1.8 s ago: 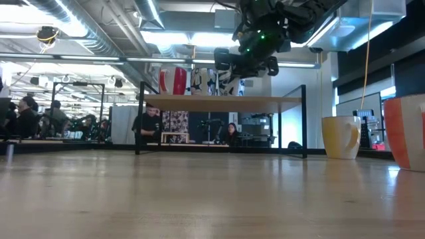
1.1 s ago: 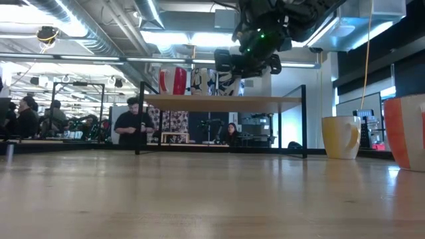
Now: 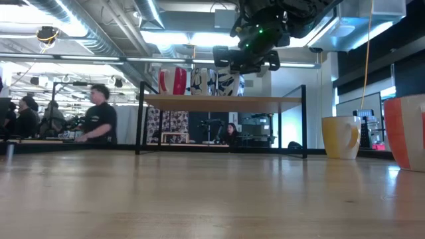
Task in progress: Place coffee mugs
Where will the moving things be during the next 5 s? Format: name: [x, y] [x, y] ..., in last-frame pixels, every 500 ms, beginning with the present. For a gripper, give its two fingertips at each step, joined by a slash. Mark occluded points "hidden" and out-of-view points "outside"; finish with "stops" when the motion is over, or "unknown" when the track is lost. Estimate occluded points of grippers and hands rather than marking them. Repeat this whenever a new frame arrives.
orange and white striped mug: [417, 133] [417, 133] [417, 133] [417, 133] [417, 133] [417, 133] [417, 133] [417, 133] [415, 133] [363, 113] [310, 106]
robot's right gripper: [231, 74]/[237, 75] [225, 73]/[240, 75] [230, 29]/[250, 35] outside outside/[336, 25] [407, 52]/[417, 61] [421, 93]/outside outside outside [361, 82]/[361, 82] [293, 85]/[293, 85]

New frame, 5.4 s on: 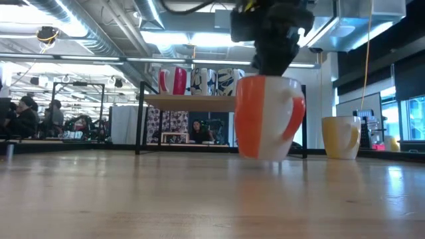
orange and white striped mug: [269, 118] [268, 127] [268, 127] [267, 127] [266, 127] [266, 127] [266, 127] [258, 117] [232, 84] [206, 52] [188, 35]
robot's right gripper: [260, 98]/[260, 98] [259, 106]/[259, 106] [259, 108]/[259, 109] [273, 22]/[275, 32] [292, 2]/[317, 28] [268, 75]/[300, 87] [267, 106]/[296, 112] [272, 124]/[285, 127] [277, 122]/[281, 123] [233, 64]/[237, 66] [181, 17]/[184, 18]

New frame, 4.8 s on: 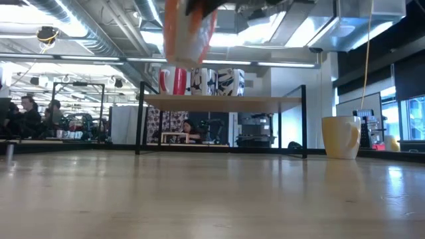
orange and white striped mug: [189, 30] [184, 45] [178, 62] [174, 71] [171, 73] [168, 74] stops
robot's right gripper: [189, 16]/[193, 17] [174, 35]/[176, 36] [176, 58]/[178, 58] [169, 69]/[172, 70] [167, 69]/[170, 70] [164, 68]/[170, 70] [158, 69]/[171, 73] [161, 61]/[176, 65] [160, 45]/[175, 50] outside/[199, 3] outside

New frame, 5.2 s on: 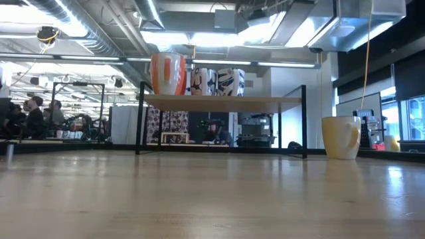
blue and white striped mug: hidden hidden hidden hidden [408, 73] [307, 101] [290, 126] [287, 129] stops
robot's left gripper: outside outside [129, 2]/outside stops
robot's right gripper: outside outside outside outside [404, 70]/[404, 70] [283, 86]/[283, 86] [273, 113]/[273, 113] [272, 112]/[270, 112] [268, 17]/[270, 28] outside outside/[318, 31]

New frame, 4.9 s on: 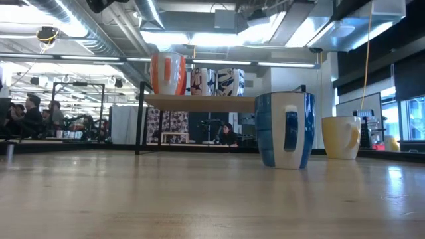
blue and white striped mug: [285, 129] [285, 129] [282, 130] [282, 130] [285, 130] [284, 130] [287, 130] [310, 127] [309, 126] [272, 124] [235, 115]
robot's left gripper: [128, 0]/outside [128, 1]/outside [129, 5]/outside [133, 9]/outside [133, 9]/outside [130, 10]/outside [128, 12]/[125, 2] [128, 13]/[125, 2] [129, 13]/[125, 3] [129, 13]/[125, 2] [127, 10]/outside
robot's right gripper: outside/[332, 19] [284, 90]/[322, 111] [280, 121]/[316, 135] [282, 136]/[318, 141] [286, 114]/[317, 119] [281, 123]/[312, 127] [283, 125]/[291, 127] [285, 127]/[286, 127] [277, 120]/[279, 120] [228, 108]/[228, 109] [200, 105]/[201, 105]

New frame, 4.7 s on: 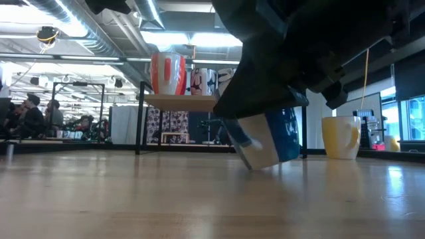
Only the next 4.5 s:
blue and white striped mug: [258, 123] [220, 109] [187, 94] [161, 107] [145, 119] [158, 121] [161, 123] stops
robot's left gripper: [129, 12]/[126, 1] [125, 9]/outside outside outside outside outside outside outside outside outside
robot's right gripper: [219, 112]/[219, 112] [183, 99]/[184, 99] [144, 68]/[145, 69] [99, 77]/[100, 78] [92, 99]/[101, 105] [116, 113]/[138, 122] [157, 106]/[175, 113] [196, 122]/[212, 126] outside/[169, 7] outside

